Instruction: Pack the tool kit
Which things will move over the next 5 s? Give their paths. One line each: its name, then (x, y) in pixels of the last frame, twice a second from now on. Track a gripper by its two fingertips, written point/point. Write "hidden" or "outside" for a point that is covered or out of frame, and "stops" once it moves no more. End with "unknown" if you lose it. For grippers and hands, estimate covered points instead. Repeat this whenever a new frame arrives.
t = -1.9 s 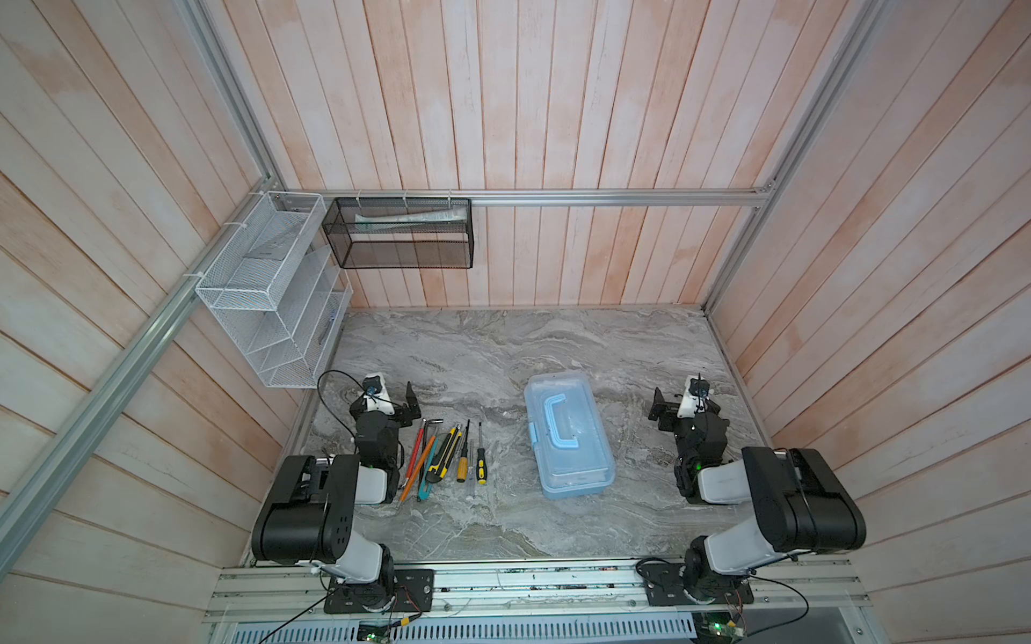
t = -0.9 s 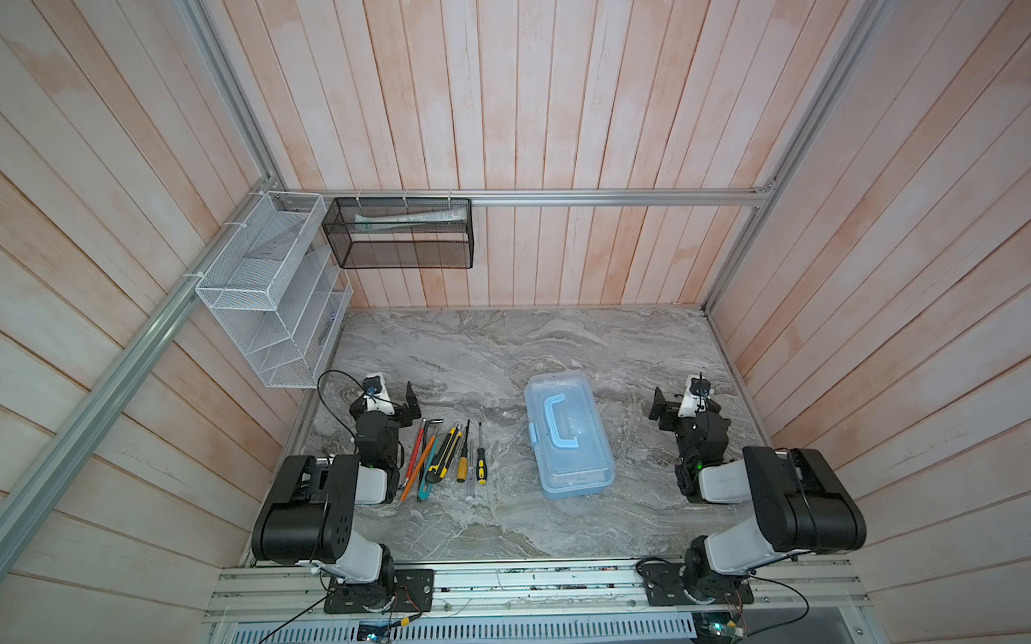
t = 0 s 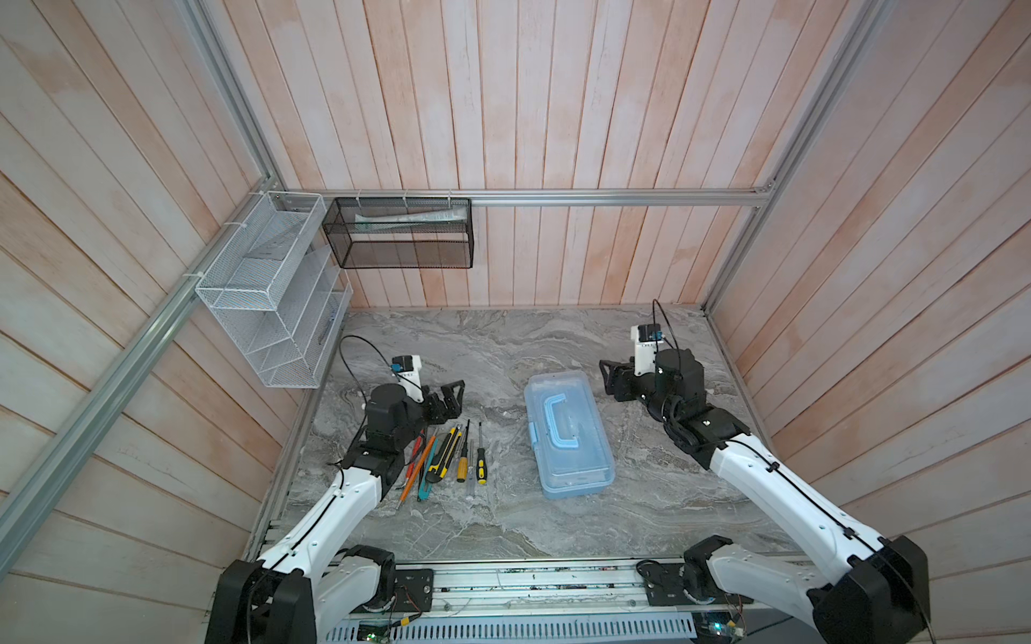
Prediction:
blue toolbox with clear lid: (569, 435) (569, 435) (569, 435) (568, 436) (562, 438) (553, 440) (551, 444) stops
robot's left gripper: (430, 388)/(464, 384) (481, 442)/(510, 440) (487, 444)/(514, 441) (486, 448)/(513, 445) (490, 442)/(518, 439) (489, 441)/(517, 438) (485, 439)/(514, 436) (482, 435)/(513, 433) (480, 436)/(512, 434) (479, 437)/(510, 435) (471, 444)/(503, 443)
robot's right gripper: (601, 363)/(627, 360) (550, 411)/(569, 408) (535, 418)/(554, 416) (530, 416)/(551, 414) (531, 418)/(551, 417) (519, 426)/(532, 424) (527, 423)/(534, 424) (544, 415)/(548, 416) (538, 402)/(558, 399) (527, 424)/(549, 418) (538, 428)/(551, 425)

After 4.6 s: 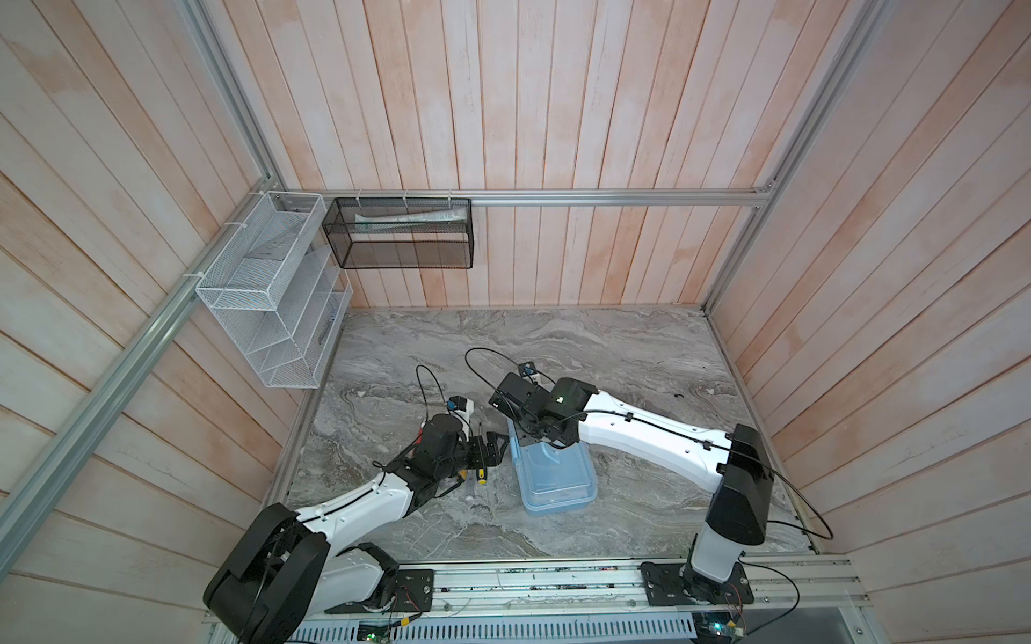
blue toolbox with clear lid: (551, 449) (553, 449) (555, 449) (554, 447) (544, 442) (565, 434) (585, 432) (600, 430) (582, 435) (573, 436) (573, 436)
robot's left gripper: (477, 442)/(508, 439) (469, 442)/(501, 441) (461, 441)/(493, 441) (460, 437)/(490, 438) (448, 418)/(482, 416) (477, 424)/(510, 425) (508, 415)/(543, 416) (518, 414)/(553, 416) (535, 411)/(569, 411) (542, 426)/(576, 425) (547, 424)/(581, 422)
robot's right gripper: (526, 425)/(548, 419) (540, 428)/(550, 425) (555, 426)/(557, 425) (551, 422)/(553, 422) (542, 417)/(544, 417) (586, 410)/(588, 411) (627, 421)/(628, 422) (621, 427)/(622, 428) (606, 423)/(607, 423) (598, 423)/(600, 423) (593, 421)/(594, 421)

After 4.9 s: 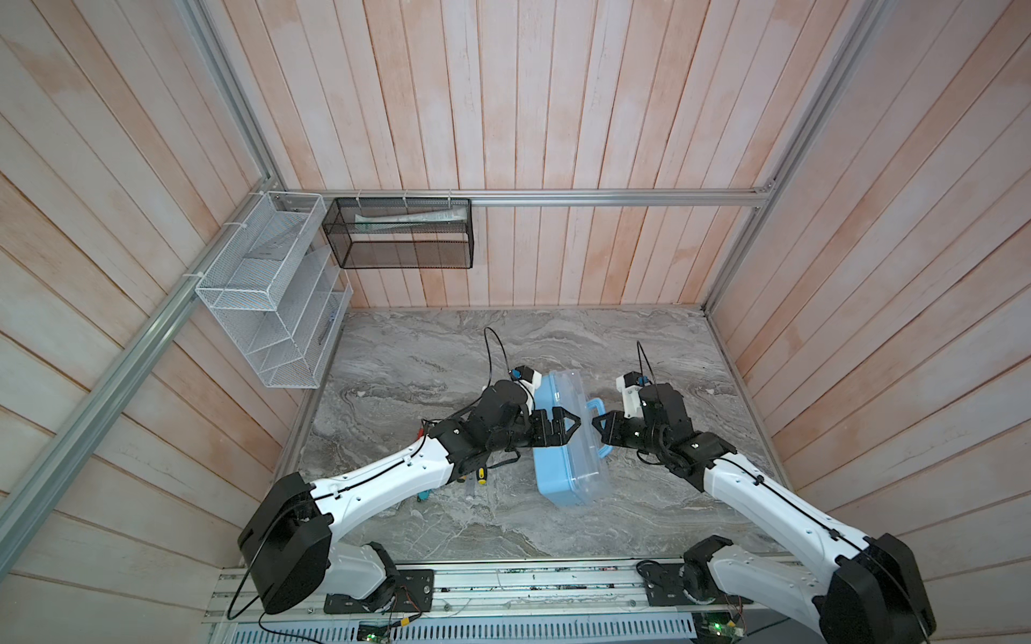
robot's left gripper: (546, 425)/(580, 423) (555, 423)/(585, 423) (560, 421)/(588, 424) (563, 420)/(589, 424) (567, 419)/(592, 425) (561, 413)/(593, 419) (541, 415)/(576, 418) (551, 417)/(586, 420) (558, 415)/(590, 417) (567, 416)/(593, 416) (525, 397)/(554, 399)

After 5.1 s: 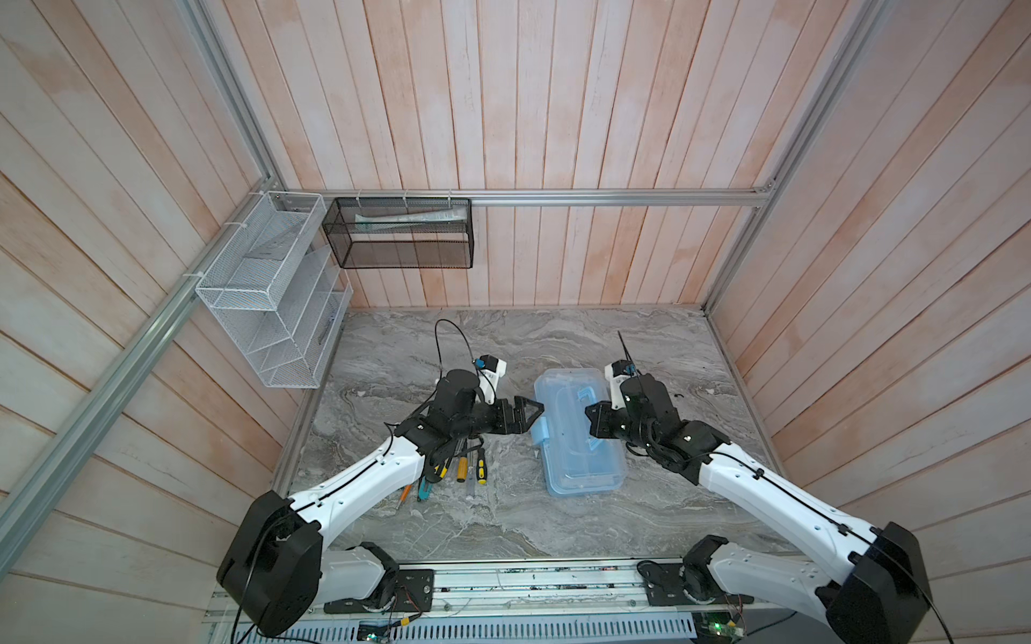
blue toolbox with clear lid: (578, 431) (576, 434) (575, 433) (574, 433) (574, 433) (588, 430) (611, 424) (611, 423) (606, 427) stops
robot's left gripper: (513, 408)/(543, 409) (503, 431)/(532, 429) (506, 435)/(531, 432) (515, 429)/(537, 427) (516, 434)/(537, 433) (521, 432)/(540, 431) (520, 435)/(538, 434) (532, 419)/(550, 419) (543, 417)/(562, 418) (541, 420)/(559, 422) (535, 422)/(551, 422)
robot's right gripper: (587, 409)/(588, 409) (578, 411)/(579, 411) (592, 405)/(593, 405) (589, 407)/(590, 408) (588, 406)/(589, 407) (627, 401)/(629, 401) (668, 402)/(669, 403) (662, 399)/(664, 400) (653, 401)/(655, 401) (644, 402)/(645, 402) (658, 403)/(663, 405)

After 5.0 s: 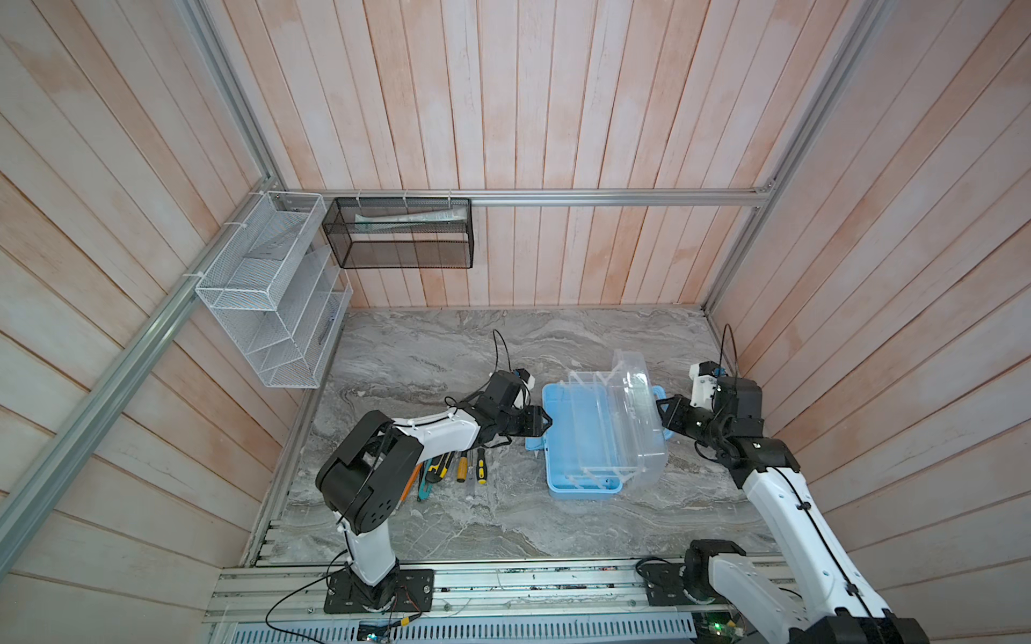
robot's left gripper: (535, 422)/(551, 422) (535, 422)/(548, 422) (528, 410)/(552, 411) (415, 396)/(454, 387) (374, 424)/(413, 408) stops
robot's right gripper: (658, 403)/(663, 405) (688, 400)/(698, 405) (649, 391)/(659, 393) (528, 430)/(542, 427) (489, 445)/(503, 440) (466, 444)/(480, 439) (478, 461)/(493, 455) (474, 464)/(488, 458) (487, 468)/(499, 462) (485, 461)/(495, 457) (489, 458)/(494, 456)

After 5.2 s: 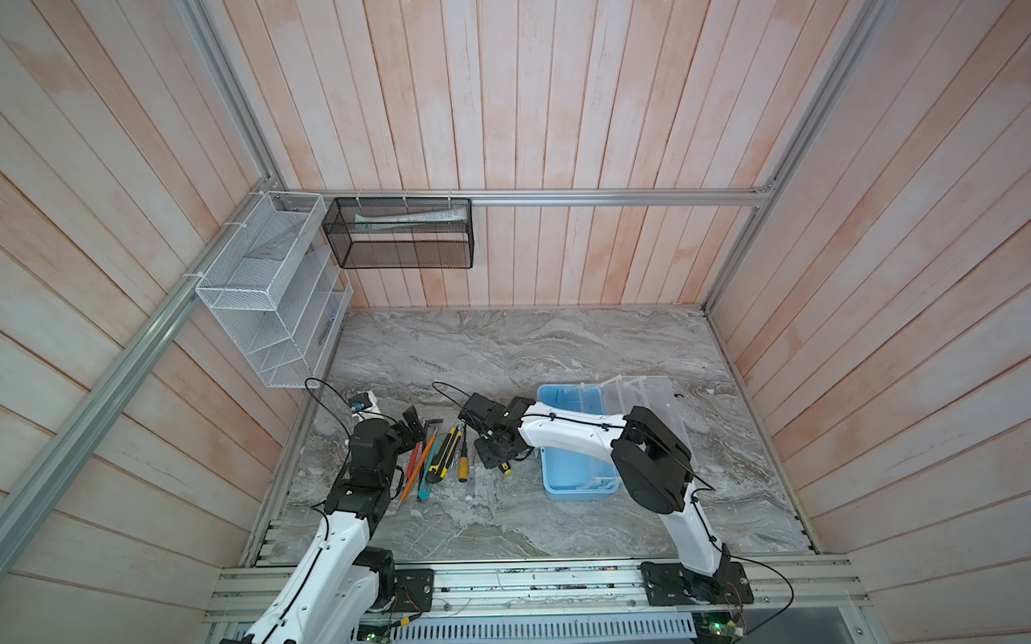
black and yellow screwdriver: (498, 452) (503, 433) (549, 405) (607, 404) (640, 423) (640, 434) (641, 435) hidden hidden hidden hidden
robot's right gripper: (493, 455)/(498, 453) (497, 432)/(502, 430) (536, 401)/(541, 400) (614, 389)/(620, 389) (636, 425)/(642, 425) (633, 430)/(644, 430) (590, 403)/(604, 402) (489, 450)/(502, 445) (465, 466)/(478, 462) (468, 472)/(481, 468) (464, 475)/(478, 470)

